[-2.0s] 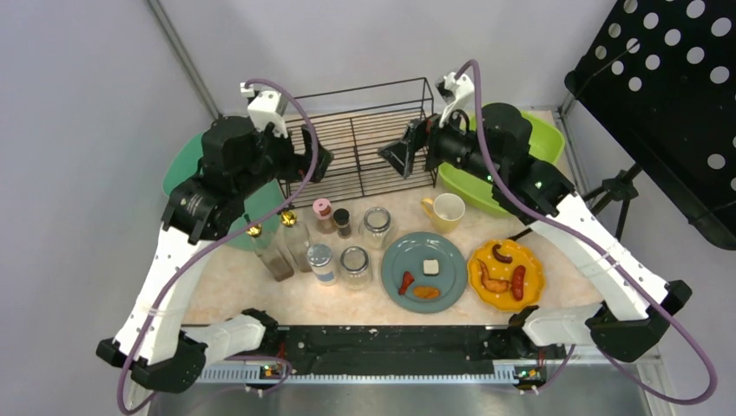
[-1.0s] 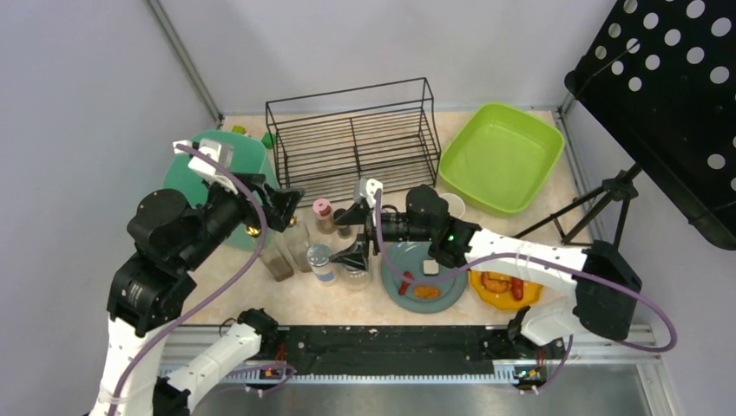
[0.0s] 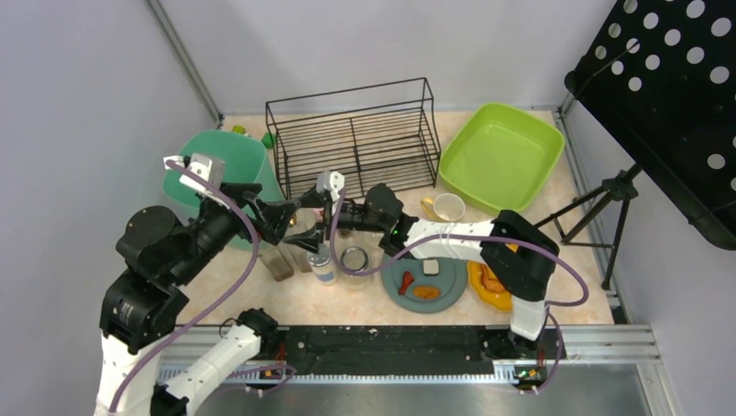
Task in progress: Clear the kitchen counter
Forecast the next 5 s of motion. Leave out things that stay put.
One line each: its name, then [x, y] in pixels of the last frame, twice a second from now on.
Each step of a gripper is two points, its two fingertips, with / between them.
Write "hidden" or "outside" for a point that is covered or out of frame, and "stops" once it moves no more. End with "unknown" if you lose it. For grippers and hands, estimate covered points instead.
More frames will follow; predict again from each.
gold-spout bottle with amber liquid: [297, 241] [297, 241] [299, 248] [299, 244] [293, 222] [305, 182] [327, 100] [373, 66] [399, 59] [406, 58] [407, 73]
robot's left gripper: [263, 185]/[298, 199] [257, 186]/[293, 200] [255, 187]/[291, 200] [254, 187]/[290, 200] [250, 185]/[287, 198] [240, 179]/[277, 193] [248, 180]/[284, 193] [253, 185]/[290, 194] [258, 188]/[294, 196] stops
robot's right gripper: [282, 239]/[287, 206] [276, 242]/[279, 217] [275, 234]/[276, 224] [273, 227]/[275, 218] [269, 208]/[272, 198] [280, 157]/[285, 148] [310, 46]/[320, 40] [370, 19]/[382, 17] [400, 4]/[411, 4] [408, 9]/[419, 9] [405, 36]/[415, 35]

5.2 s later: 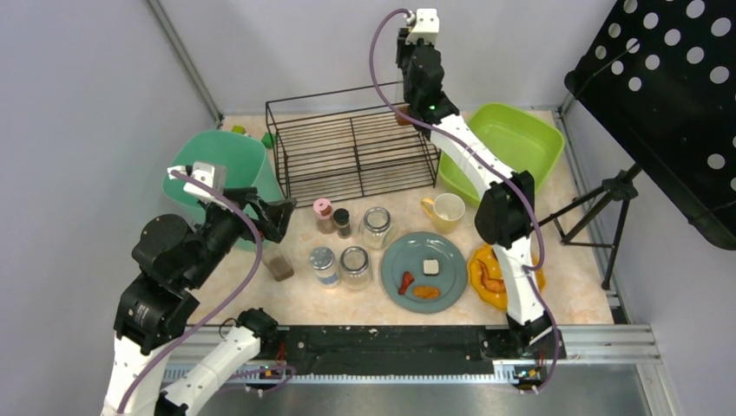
robot's left gripper: [258, 188]/[295, 198] [258, 189]/[295, 198] [261, 190]/[297, 199] [262, 191]/[298, 200] [250, 190]/[288, 197] [215, 195]/[257, 192] [201, 204]/[243, 196] [192, 209]/[234, 199] [189, 210]/[231, 200] stops
robot's right gripper: [406, 36]/[416, 36] [402, 42]/[425, 43] [391, 44]/[423, 43] [405, 26]/[444, 23] [371, 84]/[404, 62] [317, 225]/[323, 192] [280, 245]/[283, 215] [251, 247]/[253, 216] [247, 253]/[248, 227] [244, 244]/[244, 235] [255, 241]/[256, 232]

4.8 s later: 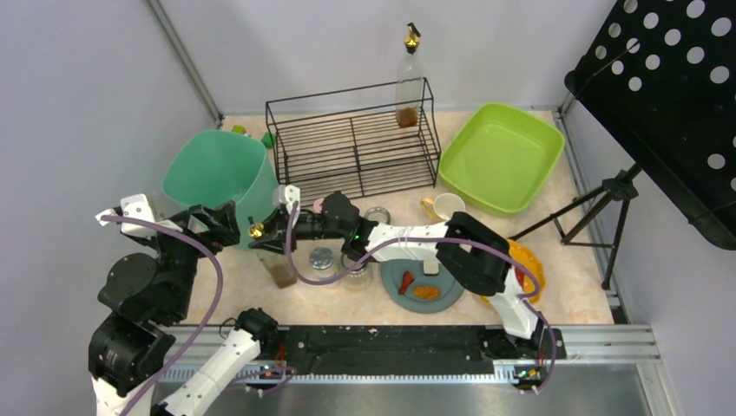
gold-spout bottle with dark liquid: [271, 256] [275, 232] [274, 141] [337, 49] [349, 67] [357, 76] [375, 74] [376, 83] [370, 87] stops
robot's left gripper: [189, 211]/[230, 200] [182, 211]/[224, 199] [181, 210]/[223, 198] [205, 205]/[245, 197] [209, 204]/[249, 196] [210, 204]/[250, 196] [217, 199]/[256, 193] [222, 199]/[261, 192] stops
robot's right gripper: [248, 245]/[249, 235] [251, 220]/[253, 209] [248, 127]/[254, 114] [320, 19]/[328, 8] [336, 39]/[342, 30] [345, 51]/[350, 43] [365, 46]/[370, 38] [364, 57]/[370, 51] [358, 61]/[363, 55] [338, 72]/[356, 54] [346, 60]/[370, 43]

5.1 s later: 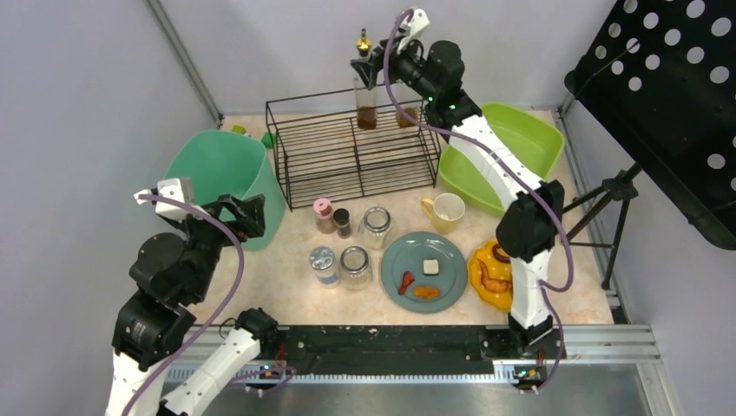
round glass jar with metal lid: [355, 267] [355, 267] [355, 267] [355, 267] [355, 267] [355, 267] [355, 267] [360, 269] [369, 257] [379, 232] [390, 201]
robot's left gripper: [223, 201]/[261, 194] [237, 198]/[275, 197] [267, 202]/[303, 201] [264, 209]/[299, 202] [277, 229]/[310, 222] [285, 249]/[318, 244] [286, 255]/[318, 248] [293, 254]/[324, 248] [304, 254]/[334, 249] [312, 256]/[335, 252] [307, 259]/[334, 257]
robot's right gripper: [350, 63]/[377, 44] [374, 104]/[401, 83] [381, 189]/[393, 169] [346, 241]/[362, 220] [350, 267]/[369, 244] [344, 274]/[363, 249] [343, 270]/[360, 249] [347, 269]/[362, 251] [359, 266]/[375, 246] [363, 221]/[384, 203] [376, 198]/[398, 184]

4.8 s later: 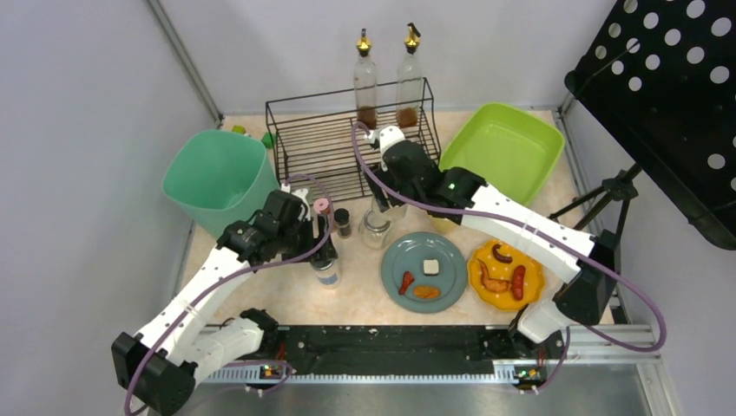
round glass jar with metal lid: [390, 201] [390, 201] [391, 201] [394, 205] [395, 208] [396, 186] [401, 149] [400, 132] [408, 130] stops
shaker jar with blue label: [325, 268] [325, 269] [324, 268] [325, 268] hidden hidden hidden hidden [315, 131] [314, 103] [325, 88]
robot's left gripper: [310, 258]/[336, 256] [304, 260]/[333, 259] [308, 260]/[338, 261] [313, 257]/[344, 260] [314, 256]/[340, 258] [309, 250]/[333, 252] [304, 213]/[330, 216] [298, 167]/[325, 169] [297, 118]/[324, 117] [296, 82]/[321, 79] [306, 65]/[330, 61]
robot's right gripper: [377, 194]/[399, 180] [380, 192]/[402, 179] [379, 193]/[401, 180] [383, 196]/[405, 183] [383, 200]/[405, 188] [384, 196]/[407, 184] [395, 123]/[421, 116] [392, 121]/[417, 116] [398, 119]/[422, 116] [392, 122]/[425, 116] [412, 125]/[449, 120]

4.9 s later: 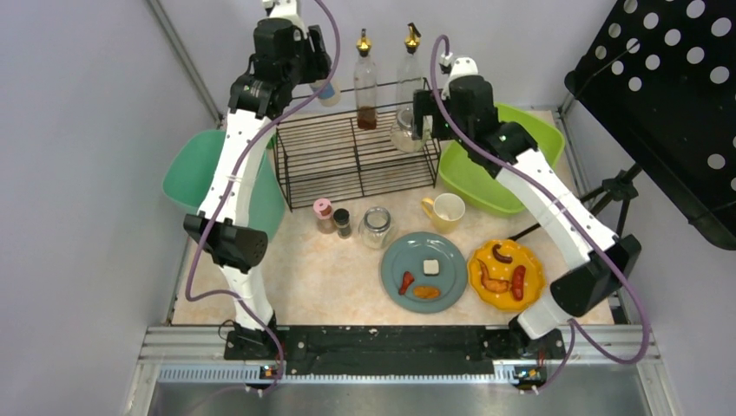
shaker jar with blue label: [324, 86] [329, 98] [331, 105] stops
round glass jar with metal lid: [376, 228] [376, 228] [376, 228] [376, 228] [376, 228] [376, 228] [375, 226] [375, 214] [362, 162] [361, 134] [369, 139]
robot's left gripper: [304, 64]/[328, 60] [314, 75]/[337, 71] [318, 94]/[339, 91] [319, 95]/[341, 94] [316, 99]/[348, 99] [298, 89]/[334, 87] [285, 126]/[322, 123] [288, 178]/[324, 175] [297, 203]/[330, 197] [305, 211]/[337, 202] [309, 214]/[340, 203]
robot's right gripper: [412, 122]/[449, 118] [403, 154]/[438, 145] [372, 217]/[400, 200] [362, 231]/[388, 213] [362, 227]/[386, 212] [362, 227]/[385, 212] [367, 228]/[387, 214] [368, 215]/[389, 202] [356, 152]/[382, 139] [353, 116]/[378, 105] [356, 133]/[379, 125]

